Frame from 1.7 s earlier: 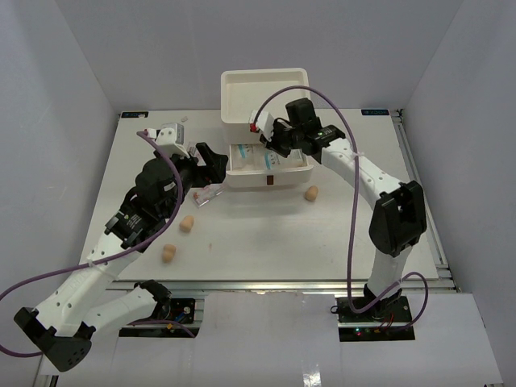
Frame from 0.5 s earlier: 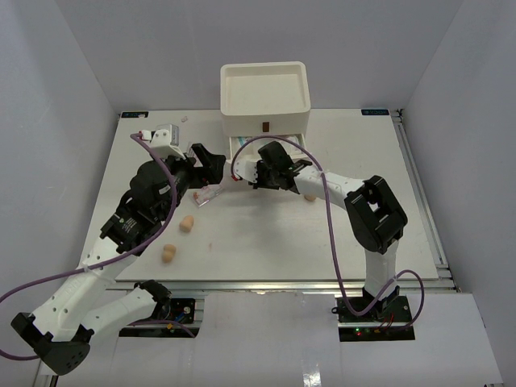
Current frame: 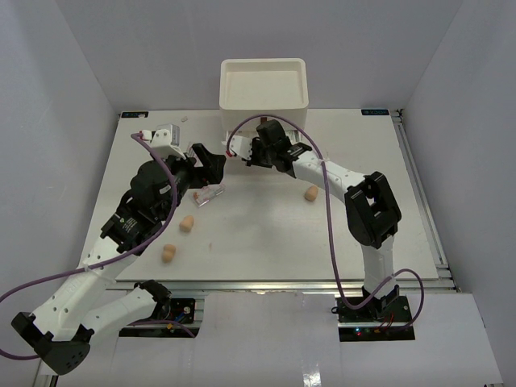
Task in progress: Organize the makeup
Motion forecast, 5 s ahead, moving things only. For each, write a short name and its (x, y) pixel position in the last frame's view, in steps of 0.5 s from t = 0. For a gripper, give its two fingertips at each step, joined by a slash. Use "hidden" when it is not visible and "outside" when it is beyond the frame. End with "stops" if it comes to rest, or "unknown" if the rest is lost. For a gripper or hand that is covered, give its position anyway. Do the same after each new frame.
white drawer with brown tab: hidden (265, 151) (265, 151) (265, 151) (265, 151) (264, 155) (262, 163) (261, 167) stops
beige makeup sponge: (311, 193) (311, 193) (311, 193) (311, 193) (311, 193) (311, 193) (311, 193) (311, 193) (311, 193) (299, 188) (284, 169)
robot's left gripper: (196, 157)/(224, 155) (197, 158)/(224, 155) (223, 163)/(246, 159) (249, 169)/(270, 165) (260, 154)/(277, 152) (267, 155)/(267, 155) (263, 184)/(263, 184) (256, 178)/(275, 178) (230, 184)/(251, 182) (201, 201)/(221, 192) (196, 217)/(213, 201)
robot's right gripper: (258, 156)/(258, 153) (259, 144)/(262, 137) (287, 143)/(291, 134) (313, 158)/(321, 149) (319, 156)/(327, 147) (318, 157)/(327, 148) (317, 191)/(320, 168) (323, 214)/(315, 191) (311, 202)/(307, 188) (308, 200)/(307, 198) (274, 164)/(275, 163)

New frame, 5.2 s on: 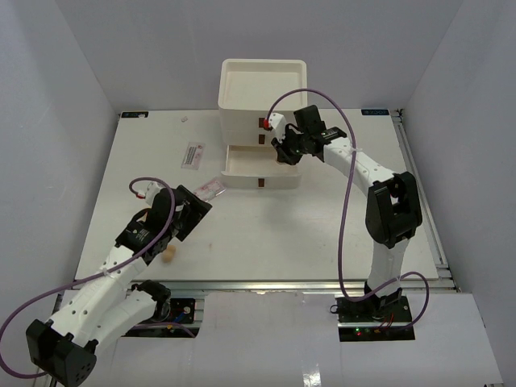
beige makeup sponge: (281, 160) (285, 165) (259, 159) stops
beige makeup sponge: hidden hidden hidden (186, 224) (190, 221) (206, 200) (244, 158) (243, 164) (235, 167) stops
robot's left gripper: (194, 223)/(210, 205) (187, 240)/(201, 220) (184, 239)/(199, 221) (183, 229)/(190, 221) (188, 226)/(188, 226) (204, 206)/(204, 206) (243, 158)/(243, 158) (242, 163)/(251, 158) (198, 203)/(205, 196) (166, 245)/(177, 231) (167, 252)/(171, 246)
robot's right gripper: (278, 160)/(279, 158) (276, 159)/(284, 149) (274, 163)/(281, 150) (290, 167)/(295, 154) (295, 164)/(301, 151) (296, 163)/(302, 151) (301, 165)/(307, 153) (306, 168)/(313, 156) (304, 181)/(309, 170) stops

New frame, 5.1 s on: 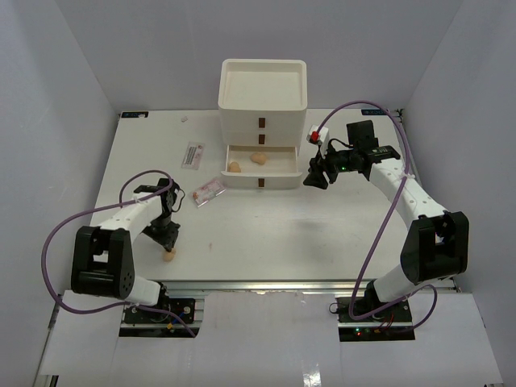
beige makeup sponge: (169, 253) (199, 204) (241, 160) (259, 170) (284, 164) (277, 166) stops
orange makeup sponge: hidden hidden (149, 213) hidden (149, 213) hidden (149, 213) (148, 210) (188, 163) (241, 155) (246, 153)
robot's left gripper: (169, 249)/(169, 249) (198, 203)/(198, 203) (241, 158)/(241, 158) (245, 158)/(251, 153) (228, 161)/(235, 157) (161, 207)/(175, 194) (147, 220)/(157, 209) (149, 210)/(150, 209) (186, 167)/(187, 166) (248, 160)/(249, 159) (243, 161)/(251, 154)
robot's right gripper: (303, 182)/(308, 171) (303, 182)/(309, 171) (304, 182)/(309, 171) (304, 182)/(310, 171) (301, 184)/(305, 172) (287, 192)/(288, 178) (287, 191)/(289, 177) (288, 190)/(290, 175) (289, 189)/(291, 175) (295, 185)/(298, 170) (294, 182)/(296, 166)

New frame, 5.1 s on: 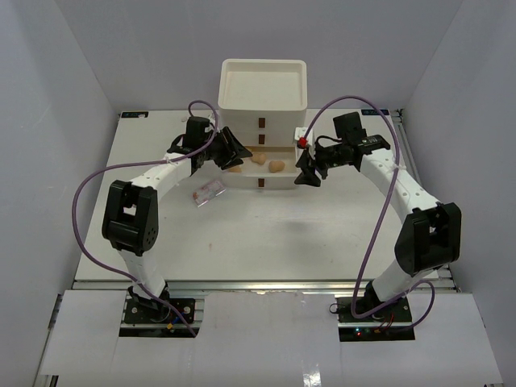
white drawer with brown tab: (262, 138) (262, 138) (262, 138) (260, 140) (257, 148) stops
beige makeup sponge: (234, 167) (234, 167) (234, 167) (234, 168) (233, 177) hidden hidden hidden hidden hidden hidden
orange makeup sponge: (246, 152) (235, 150) (235, 150) (234, 152) (230, 160) (230, 157) hidden hidden hidden hidden hidden
robot's left gripper: (243, 161)/(251, 154) (220, 107)/(236, 103) (216, 97)/(230, 94) (220, 97)/(227, 96) (216, 107)/(223, 105) (216, 107)/(223, 105) (217, 107)/(223, 105) (211, 103)/(229, 95) (155, 119)/(178, 108) (142, 146)/(167, 134) (144, 152)/(169, 139)
robot's right gripper: (294, 182)/(295, 167) (282, 196)/(277, 178) (274, 195)/(270, 178) (269, 195)/(267, 187) (262, 203)/(262, 199) (261, 179)/(265, 168) (257, 185)/(260, 169) (247, 206)/(242, 184) (220, 210)/(221, 188) (206, 203)/(212, 183) (207, 207)/(205, 185)

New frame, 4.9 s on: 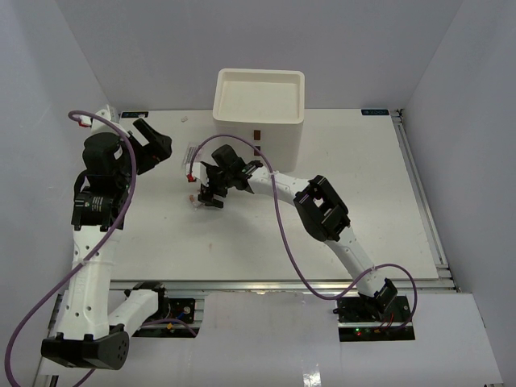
clear case with pink print: (205, 197) (205, 197) (205, 195) (205, 194) (207, 193) (208, 192) (209, 191) (210, 190) (209, 191) (207, 196) (216, 194)
robot's left gripper: (143, 150)/(168, 138) (145, 155)/(170, 142) (147, 157)/(171, 143) (150, 158)/(174, 145) (151, 160)/(175, 147) (153, 162)/(176, 149) (154, 163)/(176, 150) (154, 162)/(177, 149) (155, 163)/(177, 150) (158, 164)/(180, 152) (166, 174)/(187, 161)
robot's right gripper: (205, 205)/(206, 183) (206, 209)/(199, 187) (202, 204)/(197, 181) (207, 205)/(203, 189) (210, 209)/(206, 188) (210, 209)/(209, 187) (210, 203)/(212, 181) (210, 198)/(215, 175) (213, 200)/(219, 179) (214, 203)/(216, 188) (222, 207)/(221, 190)

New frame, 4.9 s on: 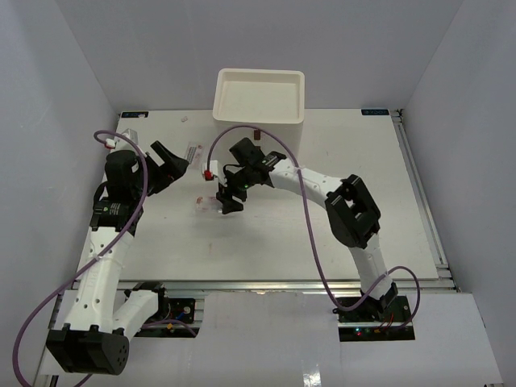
clear case with pink print: (212, 205) (245, 126) (267, 90) (273, 94) (274, 99) stops
clear case of dark eyelashes: (193, 156) (193, 156) (193, 156) (193, 156) (193, 156) (193, 156) (193, 156) (187, 138) (213, 101) (241, 91) (248, 98)
robot's left gripper: (166, 175)/(186, 162) (170, 171)/(191, 159) (176, 172)/(197, 162) (180, 168)/(201, 160) (180, 159)/(202, 155) (182, 155)/(203, 151) (185, 159)/(202, 156) (176, 163)/(193, 158) (195, 99)/(212, 95) (231, 90)/(248, 87) (233, 81)/(254, 77)
robot's right gripper: (223, 212)/(222, 196) (246, 147)/(246, 126) (279, 99)/(288, 79) (279, 101)/(293, 77) (299, 119)/(309, 94) (307, 144)/(316, 124) (309, 143)/(318, 123) (309, 145)/(318, 125) (309, 148)/(318, 128) (312, 154)/(321, 133) (313, 155)/(323, 134)

